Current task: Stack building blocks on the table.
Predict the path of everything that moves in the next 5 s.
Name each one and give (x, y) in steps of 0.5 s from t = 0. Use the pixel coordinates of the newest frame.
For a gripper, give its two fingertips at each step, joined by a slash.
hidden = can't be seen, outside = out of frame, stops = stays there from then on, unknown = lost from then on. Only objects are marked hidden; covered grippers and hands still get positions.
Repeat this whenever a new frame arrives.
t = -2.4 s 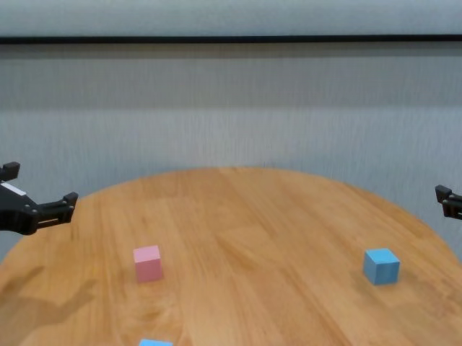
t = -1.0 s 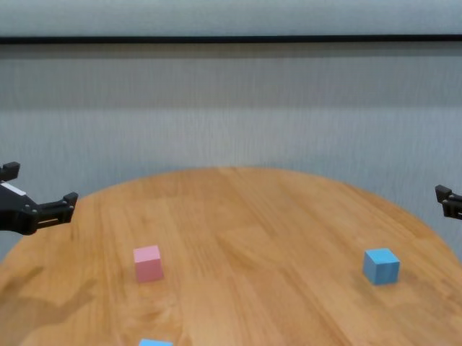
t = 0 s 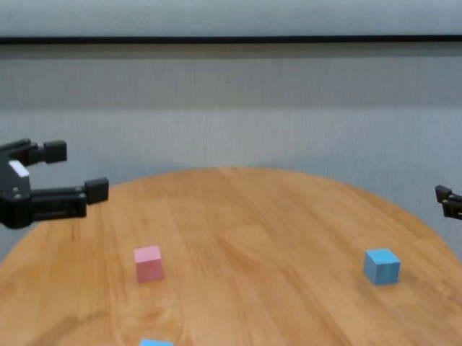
blue cube: (155, 345) (155, 345) (155, 345) (155, 345) (155, 345) (155, 345) (160, 345) (164, 345) stops
robot's left gripper: (75, 146)/(114, 182) (113, 205)/(140, 251) (139, 267)/(160, 324) (148, 280)/(168, 336) (151, 283)/(174, 336) (146, 290)/(172, 341) (144, 297)/outside (146, 301)/outside (153, 310)/outside (164, 318)/outside (172, 320)/outside

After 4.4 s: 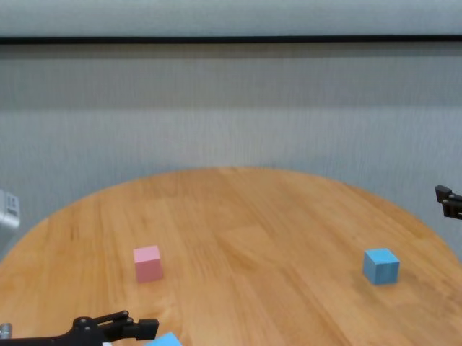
blue cube: (165, 345) (165, 345) (165, 345) (165, 345) (165, 345) (174, 324) (187, 292) (219, 247) (235, 249) (246, 256) (254, 262)
robot's left gripper: (162, 317)/outside (171, 320)/outside (174, 322)/outside (175, 326)/outside (177, 329)/outside (181, 319)/(192, 341) (199, 268)/(212, 287) (225, 229)/(239, 244) (241, 231)/(256, 245) (255, 241)/(269, 255) (255, 244)/(269, 258)

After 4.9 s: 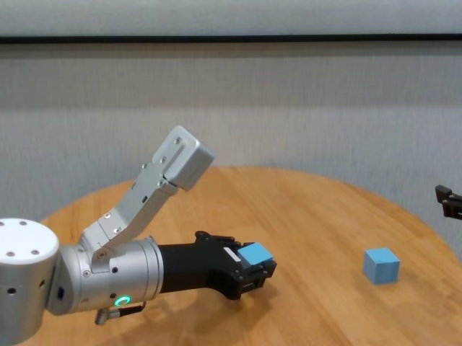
blue cube: (255, 262) (253, 264) (250, 268) (248, 273) stops
robot's left gripper: (256, 243)/(270, 258) (253, 246)/(267, 261) (253, 248)/(267, 264) (244, 238)/(267, 261) (225, 206)/(258, 240) (193, 186)/(227, 226) (166, 186)/(200, 229) stops
robot's right gripper: (436, 190)/outside (436, 190)/outside (436, 190)/outside (436, 190)/outside (436, 190)/outside (436, 190)/outside (432, 192)/outside (415, 200)/outside (389, 210)/(440, 193) (371, 225)/(423, 213) (363, 241)/(415, 230)

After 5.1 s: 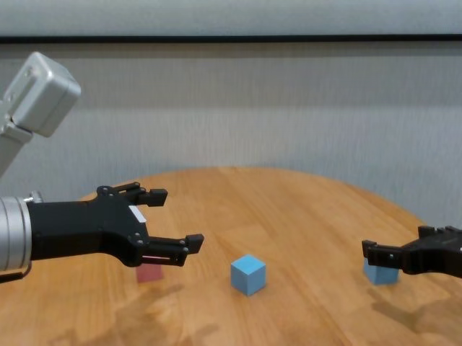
blue cube: (381, 266) (381, 266) (381, 266) (381, 266) (381, 266) (381, 266) (381, 266) (381, 266) (381, 266) (378, 265) (347, 223)
robot's right gripper: (362, 244)/(414, 233) (357, 254)/(409, 242) (352, 260)/(403, 249) (347, 261)/(398, 251) (342, 264)/(393, 253) (343, 267)/(393, 256) (344, 267)/(394, 256) (346, 271)/(393, 260) (352, 271)/(386, 263) (356, 262)/(377, 257) (329, 227)/(346, 222)

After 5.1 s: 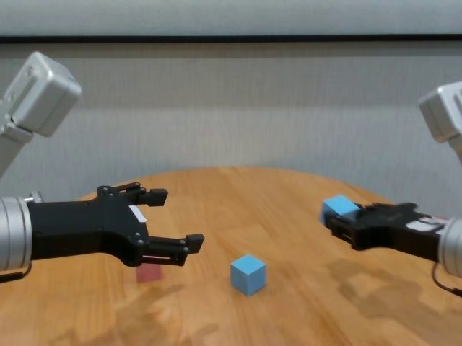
blue cube: (339, 213) (310, 216) (282, 219) (263, 224) (256, 235) (256, 238) (252, 239) (249, 246) (250, 250) stops
robot's right gripper: (319, 220)/(336, 214) (278, 208)/(294, 202) (260, 218)/(274, 211) (247, 228)/(260, 220) (242, 237)/(256, 228) (242, 242)/(256, 233) (238, 243)/(252, 234) (235, 249)/(249, 240) (235, 252)/(249, 243) (235, 254)/(249, 245) (236, 256)/(251, 246)

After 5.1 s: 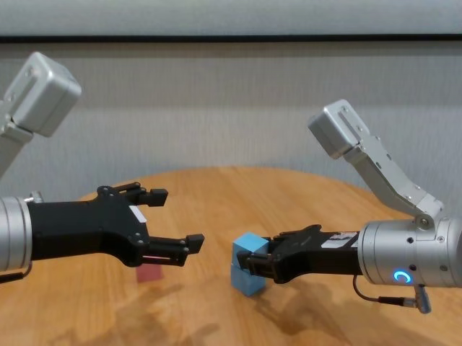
robot's left gripper: (168, 187)/(202, 229) (168, 187)/(202, 229) (168, 187)/(202, 229) (168, 187)/(202, 229) (166, 186)/(200, 228) (134, 183)/(168, 224) (114, 195)/(147, 233) (126, 216)/(159, 251) (131, 228)/(163, 262) (134, 231)/(165, 265) (135, 233)/(167, 267)
robot's right gripper: (235, 256)/(250, 246) (229, 254)/(252, 239) (240, 218)/(276, 198) (278, 190)/(319, 173) (298, 200)/(339, 183) stops

